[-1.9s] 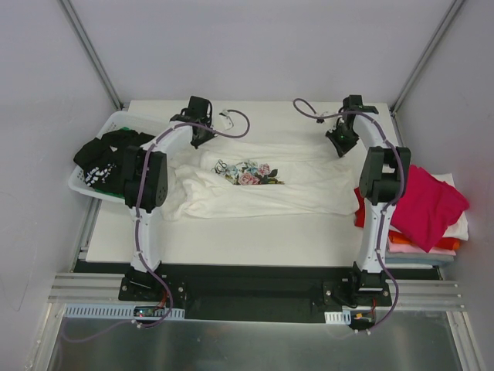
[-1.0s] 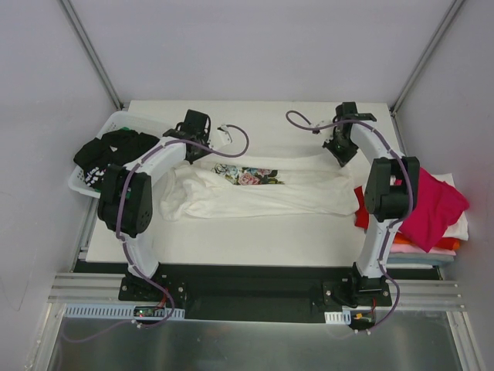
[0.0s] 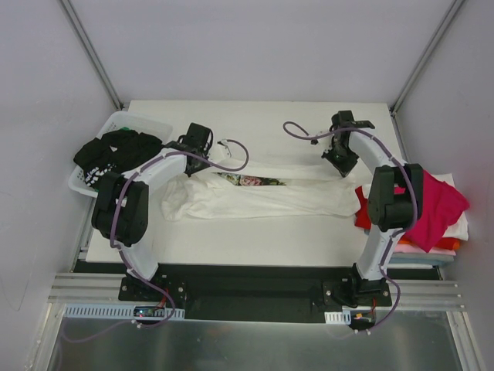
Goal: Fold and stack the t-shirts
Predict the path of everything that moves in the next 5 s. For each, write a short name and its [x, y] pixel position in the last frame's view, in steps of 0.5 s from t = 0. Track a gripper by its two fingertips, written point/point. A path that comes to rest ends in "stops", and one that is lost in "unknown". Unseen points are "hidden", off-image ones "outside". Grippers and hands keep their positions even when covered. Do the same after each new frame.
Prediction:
robot's left gripper: [188, 165]/[188, 166] [184, 160]/[190, 174] [185, 155]/[192, 170] [188, 152]/[195, 167] [188, 152]/[195, 167] [187, 151]/[194, 165] [191, 144]/[200, 159] [197, 139]/[209, 155] [199, 152]/[212, 167] [200, 159]/[212, 172] [205, 164]/[209, 169]
robot's right gripper: [344, 175]/[344, 175] [338, 191]/[346, 182] [339, 188]/[349, 177] [340, 185]/[345, 181] [341, 184]/[341, 184] [343, 184]/[343, 184] [339, 199]/[339, 199] [337, 209]/[337, 209] [335, 211]/[337, 208] stops

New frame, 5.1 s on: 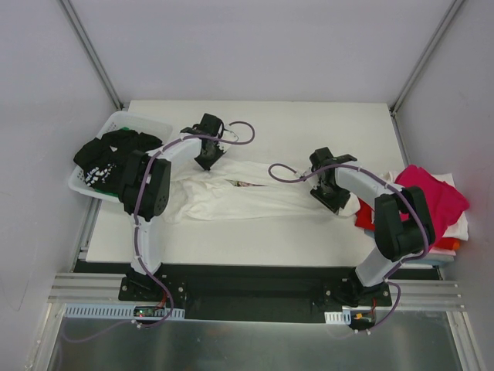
robot's left gripper: [206, 167]/[208, 168] [206, 167]/[206, 168] [201, 180]/[201, 181] [194, 192]/[201, 203] [190, 201]/[198, 215] [190, 203]/[198, 218] [197, 192]/[204, 205] [195, 185]/[203, 198] stops
robot's right gripper: [336, 213]/[341, 208] [336, 213]/[341, 208] [337, 212]/[341, 208] [341, 212]/[345, 208] [350, 212]/[354, 208] [352, 212]/[356, 208] [347, 211]/[360, 198] [342, 191]/[360, 176] [340, 195]/[355, 181] [333, 179]/[350, 168] [327, 186]/[342, 177]

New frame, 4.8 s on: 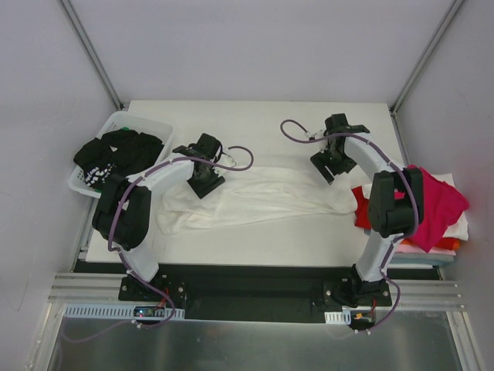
robot's right gripper: [330, 183]/[346, 172] [327, 188]/[338, 181] [327, 190]/[335, 185] [332, 186]/[332, 186] [336, 173]/[336, 173] [335, 175]/[342, 170] [335, 181]/[344, 175] [336, 182]/[343, 177] [338, 186]/[341, 183] [341, 178]/[341, 178] [343, 170]/[343, 170]

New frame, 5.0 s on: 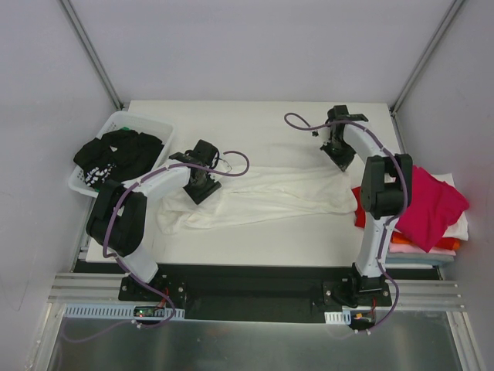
robot's left gripper: [189, 189]/[198, 201] [189, 190]/[198, 201] [188, 191]/[197, 202] [189, 187]/[198, 199] [187, 178]/[204, 197] [188, 187]/[205, 204] [188, 191]/[205, 208] [188, 192]/[205, 208] [188, 190]/[206, 205] [190, 176]/[208, 191] [197, 157]/[215, 172]
robot's right gripper: [344, 170]/[344, 170] [344, 160]/[344, 160] [338, 168]/[351, 159] [336, 175]/[353, 162] [328, 192]/[346, 176] [325, 200]/[342, 185] [322, 202]/[338, 186] [322, 202]/[338, 186] [322, 207]/[338, 191] [319, 215]/[333, 196] [314, 220]/[326, 201]

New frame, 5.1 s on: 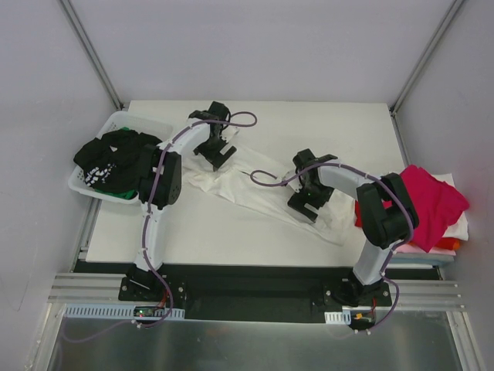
robot's left gripper: [198, 154]/[216, 170] [205, 145]/[222, 160] [204, 162]/[221, 176] [205, 160]/[223, 173] [210, 152]/[228, 164] [217, 144]/[236, 155] [221, 137]/[239, 149] [224, 135]/[238, 153] [224, 133]/[236, 152] [224, 127]/[233, 148] [227, 120]/[234, 142]
robot's right gripper: [313, 221]/[325, 202] [303, 225]/[313, 206] [302, 228]/[312, 209] [300, 231]/[309, 211] [297, 233]/[305, 213] [292, 234]/[300, 213] [292, 234]/[299, 213] [291, 235]/[299, 214] [285, 238]/[291, 216] [277, 244]/[281, 222] [265, 247]/[268, 225]

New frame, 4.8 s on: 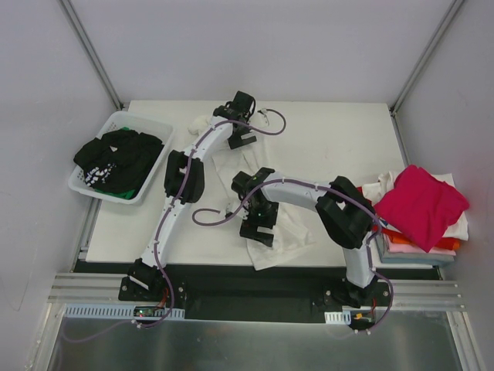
robot's left gripper: [225, 122]/[233, 144] [232, 117]/[236, 140] [238, 116]/[240, 139] [246, 116]/[246, 139] [252, 116]/[251, 139] [251, 114]/[254, 138] [250, 84]/[258, 110] [232, 108]/[243, 134] [216, 124]/[228, 148] [206, 140]/[220, 163] [196, 143]/[211, 165]
robot's right gripper: [269, 246]/[273, 225] [260, 247]/[263, 226] [256, 247]/[258, 225] [254, 247]/[255, 226] [255, 247]/[255, 226] [254, 247]/[255, 224] [252, 242]/[253, 218] [251, 225]/[253, 198] [257, 230]/[258, 202] [266, 243]/[265, 215] [262, 260]/[259, 233]

